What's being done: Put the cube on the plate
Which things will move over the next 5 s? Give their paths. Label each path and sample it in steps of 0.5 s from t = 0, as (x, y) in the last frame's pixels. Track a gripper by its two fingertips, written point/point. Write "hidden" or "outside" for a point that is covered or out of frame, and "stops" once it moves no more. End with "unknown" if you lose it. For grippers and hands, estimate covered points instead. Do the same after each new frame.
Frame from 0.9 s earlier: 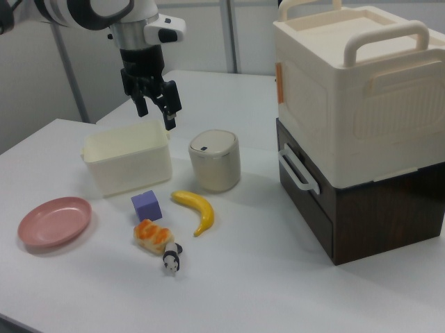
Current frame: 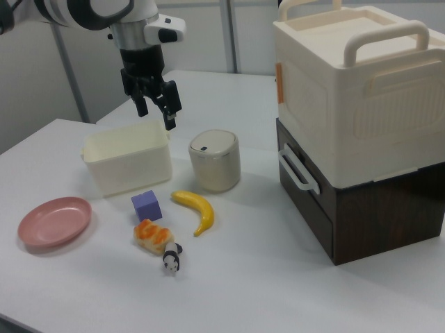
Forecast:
purple cube: (147, 207) (147, 207) (147, 207) (147, 207) (147, 207) (147, 207) (148, 209) (135, 203) (114, 193) (94, 190) (76, 208)
gripper: (170, 128)/(145, 116) (172, 129)/(147, 118) (170, 137)/(145, 131) (154, 162)/(131, 160) (145, 187)/(129, 182) (150, 206)/(137, 199) (151, 217)/(140, 210) (151, 221)/(143, 217) (142, 196)/(134, 192) (88, 197)/(77, 196) (53, 206)/(43, 206)

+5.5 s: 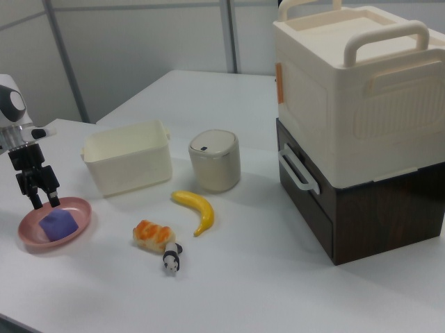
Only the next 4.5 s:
gripper: (55, 206)/(39, 208) (63, 194)/(48, 197) (96, 139)/(75, 140) (133, 113)/(105, 107) (168, 111)/(140, 101) (198, 110)/(172, 96) (191, 109)/(166, 94) (167, 130)/(142, 117) (149, 128)/(122, 118) (135, 129)/(107, 122)

